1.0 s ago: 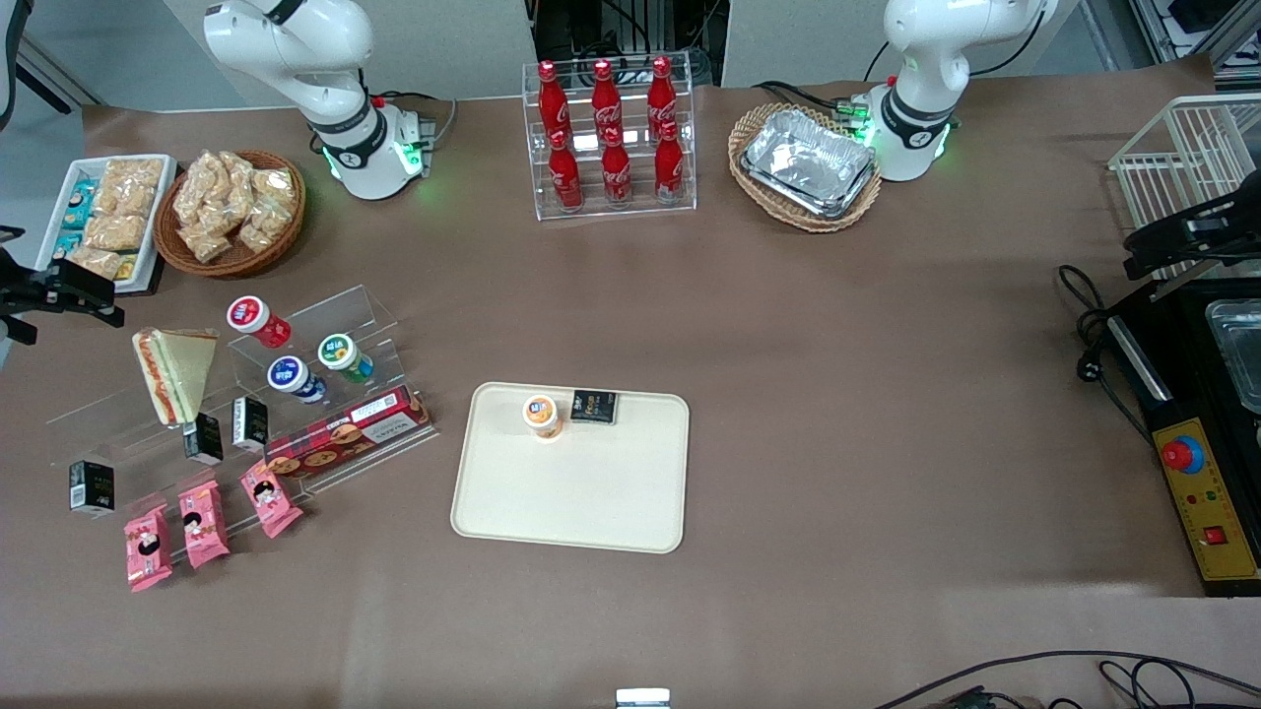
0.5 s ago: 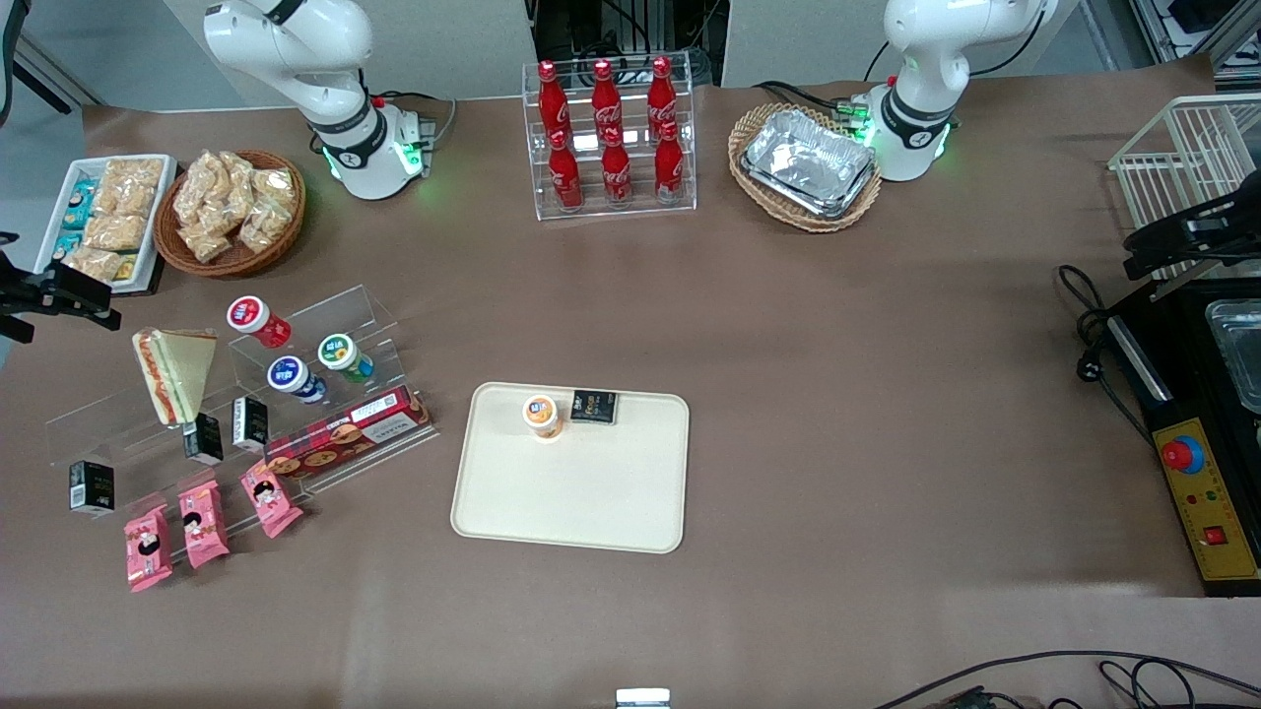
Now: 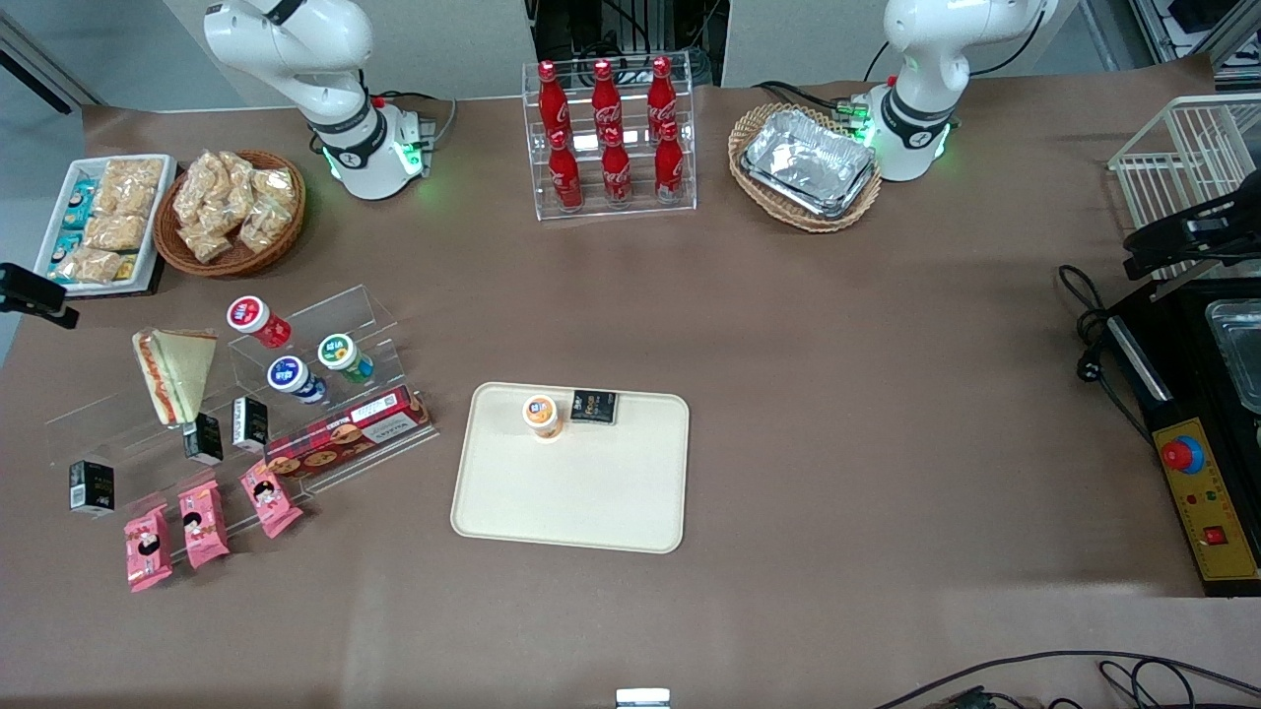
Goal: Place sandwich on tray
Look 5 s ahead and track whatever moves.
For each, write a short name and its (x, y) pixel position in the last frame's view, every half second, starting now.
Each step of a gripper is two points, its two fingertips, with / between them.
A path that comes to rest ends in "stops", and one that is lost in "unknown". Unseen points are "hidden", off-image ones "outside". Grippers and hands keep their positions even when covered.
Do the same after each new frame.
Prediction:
wrapped triangular sandwich: (175, 372) (175, 372) (175, 372) (175, 372) (175, 372) (176, 372) (177, 374) (131, 368) (138, 364) (246, 361) (355, 378)
gripper: (4, 325)/(81, 322) outside/(63, 319) (55, 329)/(119, 326) (111, 343)/(169, 338) (133, 350)/(188, 346) (151, 365)/(196, 363) (165, 369)/(189, 368) (118, 360)/(138, 360) (131, 357)/(149, 360) (234, 355)/(249, 364) (345, 373)/(357, 388)

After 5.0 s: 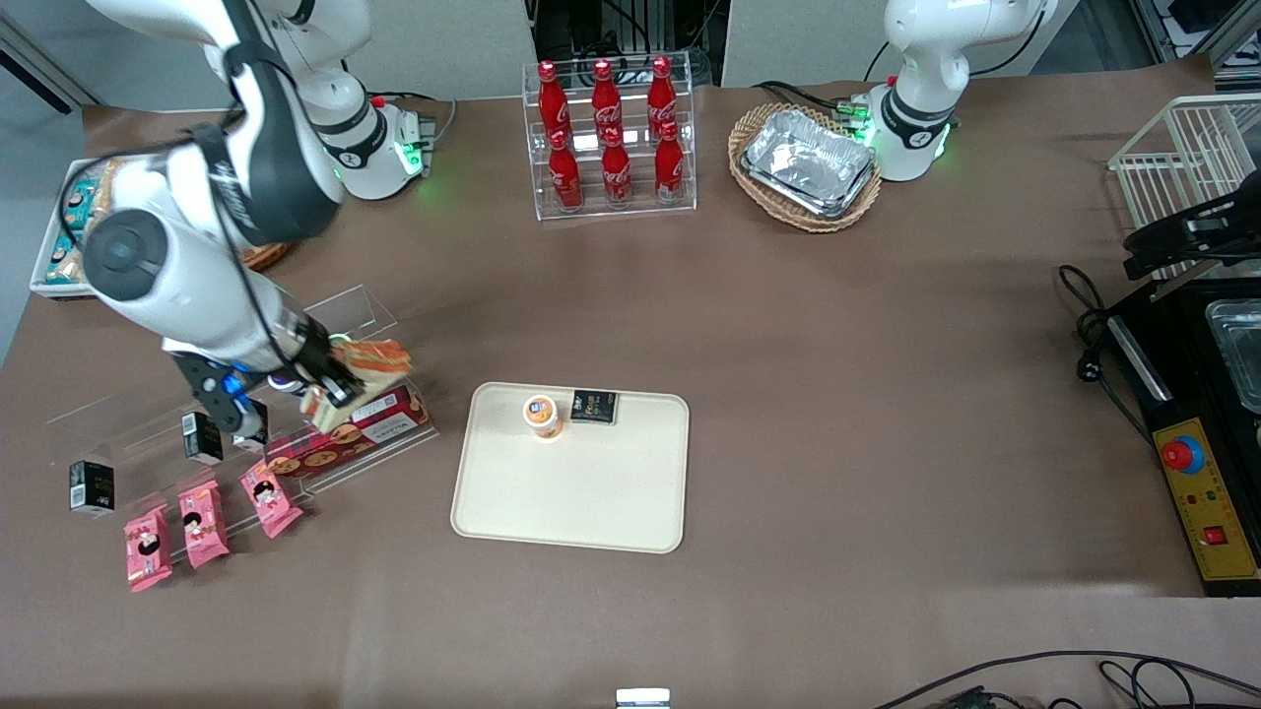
wrapped triangular sandwich: (355, 378) (421, 403) (485, 447) (520, 472) (542, 487) (559, 500) (565, 505) stops
gripper: (345, 373)/(357, 388) (417, 402)/(423, 420) (486, 449)/(487, 469) (531, 463)/(527, 487) (549, 483)/(546, 503) (560, 496)/(558, 513) (564, 495)/(561, 520) (558, 479)/(554, 530) (510, 446)/(517, 505) (387, 432)/(421, 484) (263, 447)/(320, 479)

